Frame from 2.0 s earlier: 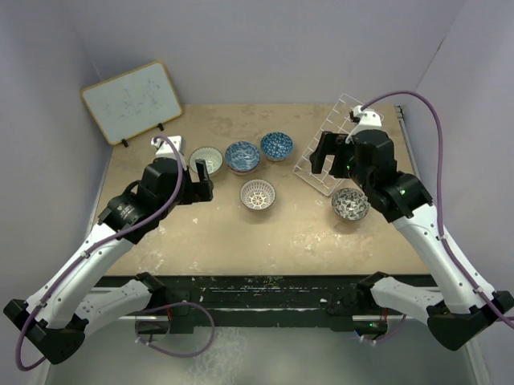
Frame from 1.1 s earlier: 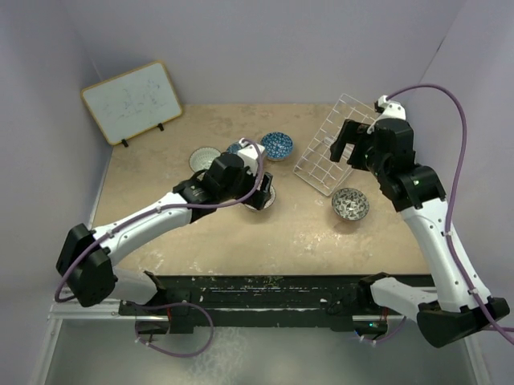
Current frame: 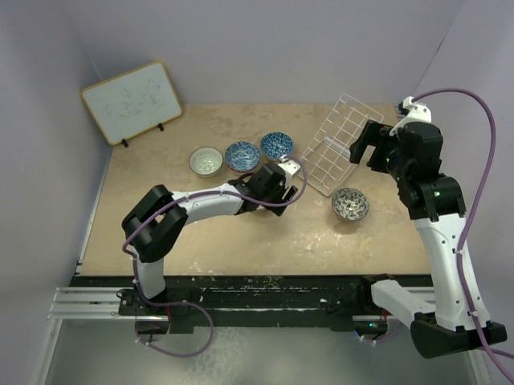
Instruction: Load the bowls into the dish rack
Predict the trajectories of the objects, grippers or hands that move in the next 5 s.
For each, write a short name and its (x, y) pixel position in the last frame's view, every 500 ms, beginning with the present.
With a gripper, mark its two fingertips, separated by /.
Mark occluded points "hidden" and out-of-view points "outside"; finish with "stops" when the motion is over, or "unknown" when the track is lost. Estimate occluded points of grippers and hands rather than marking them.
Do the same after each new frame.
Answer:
white bowl with brown lattice pattern: (258, 195) hidden hidden hidden (292, 186) (306, 171) (314, 166) (320, 163) (318, 166) stops
robot's left gripper: (268, 194)/(284, 205) (265, 200)/(274, 206) (268, 201)/(268, 201) (293, 194)/(294, 194) (302, 175)/(302, 175) (307, 164)/(307, 164) (323, 151)/(323, 151) (320, 155)/(320, 155) (317, 160)/(317, 160) stops
robot's right gripper: (354, 146)/(384, 152) (355, 148)/(385, 154) (361, 150)/(382, 155) (362, 156)/(380, 160) (358, 161)/(374, 164) (354, 171)/(370, 174) (354, 174)/(369, 177) (352, 178)/(368, 180) (351, 180)/(367, 182) (350, 181)/(365, 184) (346, 184)/(361, 186)

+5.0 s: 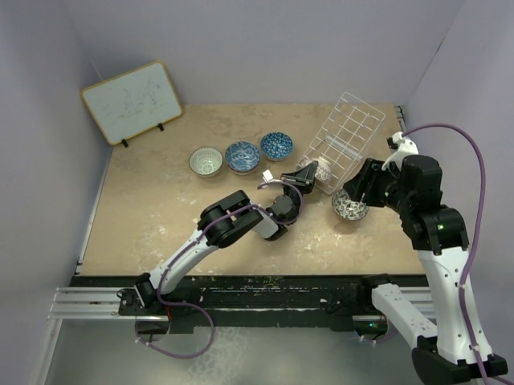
robot's left gripper: (315, 163)/(315, 162) (313, 169)/(312, 165) (312, 176)/(311, 165) (303, 189)/(306, 177) (320, 194)/(340, 193) (343, 210)/(360, 232) (364, 204)/(374, 229) (353, 216)/(359, 237) (355, 219)/(357, 225) (358, 221)/(359, 222) (358, 209)/(359, 210)
robot's right gripper: (346, 184)/(361, 186) (344, 184)/(359, 186) (344, 184)/(359, 186) (345, 183)/(360, 185) (362, 156)/(380, 159) (373, 143)/(394, 147) (376, 146)/(398, 150) (375, 148)/(397, 153) (377, 150)/(398, 155) (380, 152)/(399, 156) (381, 152)/(400, 157)

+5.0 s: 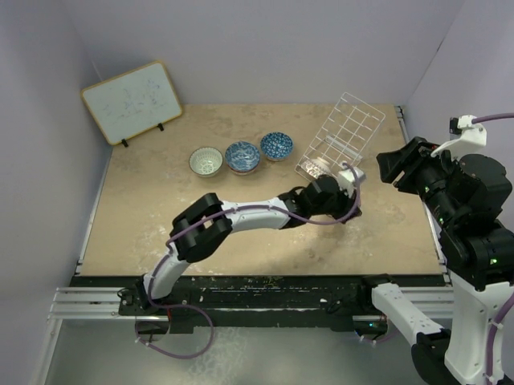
pink bowl with black floral interior: hidden (341, 161) (336, 151) (329, 147) (327, 147) (327, 150) (325, 155) (324, 156) (324, 158) stops
robot's left gripper: (359, 210)/(359, 211) (352, 155)/(352, 155) (340, 141)/(340, 141) (326, 135)/(326, 134) (325, 135)/(325, 135) (327, 138)/(327, 137) (324, 145)/(324, 145) (323, 145)/(324, 145) (322, 147)/(322, 144) (318, 152)/(319, 143) (315, 153)/(316, 136)
robot's right gripper: (381, 152)/(400, 157) (380, 153)/(399, 158) (379, 158)/(397, 161) (374, 164)/(393, 166) (370, 167)/(389, 169) (368, 169)/(386, 171) (365, 171)/(384, 173) (364, 172)/(383, 173) (362, 172)/(381, 173) stops

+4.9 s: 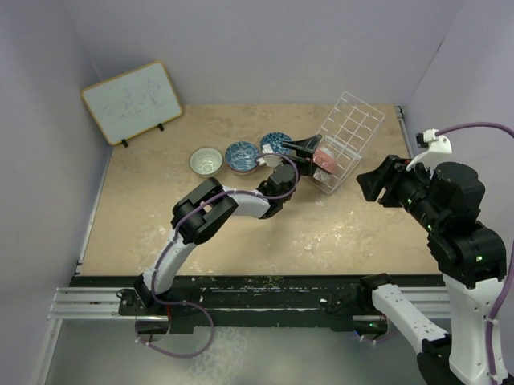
robot's left gripper: (316, 152)/(317, 136) (310, 155)/(313, 137) (297, 164)/(304, 146) (277, 163)/(295, 150) (240, 155)/(268, 154) (237, 157)/(259, 167) (203, 156)/(222, 158) (213, 163)/(230, 170) (209, 169)/(222, 174) (210, 170)/(218, 172) (209, 170)/(214, 172)
robot's right gripper: (359, 174)/(378, 175) (358, 175)/(377, 176) (358, 175)/(377, 176) (358, 174)/(379, 175) (349, 162)/(369, 166) (346, 156)/(366, 160) (343, 156)/(363, 160) (341, 157)/(360, 160) stops

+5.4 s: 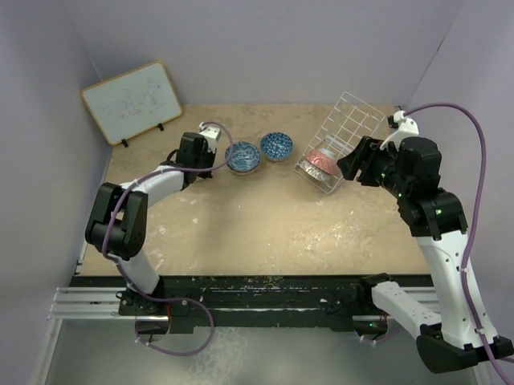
pale green patterned bowl: (198, 166) (203, 168) (242, 162) (292, 155) (327, 141) (343, 139) (338, 140) (336, 141) (335, 142) stops
robot's left gripper: (210, 168)/(210, 168) (214, 167)/(214, 167) (250, 157)/(250, 157) (295, 149)/(295, 149) (325, 133)/(325, 133) (340, 134)/(340, 134) (334, 135)/(334, 135) (330, 140)/(330, 140) (329, 138)/(329, 138) (327, 140)/(327, 139) (326, 142)/(326, 140)
robot's right gripper: (340, 160)/(358, 163) (344, 162)/(362, 164) (352, 154)/(371, 156) (356, 160)/(374, 161) (356, 164)/(375, 166) (357, 169)/(376, 171) (357, 173)/(377, 174) (356, 177)/(376, 178) (355, 178)/(375, 179) stops

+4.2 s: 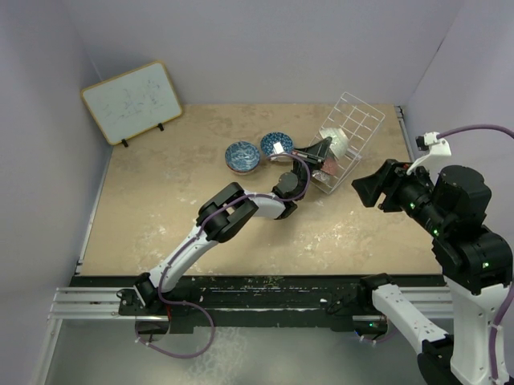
robot's left gripper: (328, 138)/(328, 138) (326, 143)/(326, 141) (326, 142)/(326, 139) (323, 144)/(324, 139) (317, 145)/(318, 139) (313, 145)/(314, 138) (314, 145)/(317, 138) (320, 139)/(322, 135) (325, 137)/(325, 136) stops

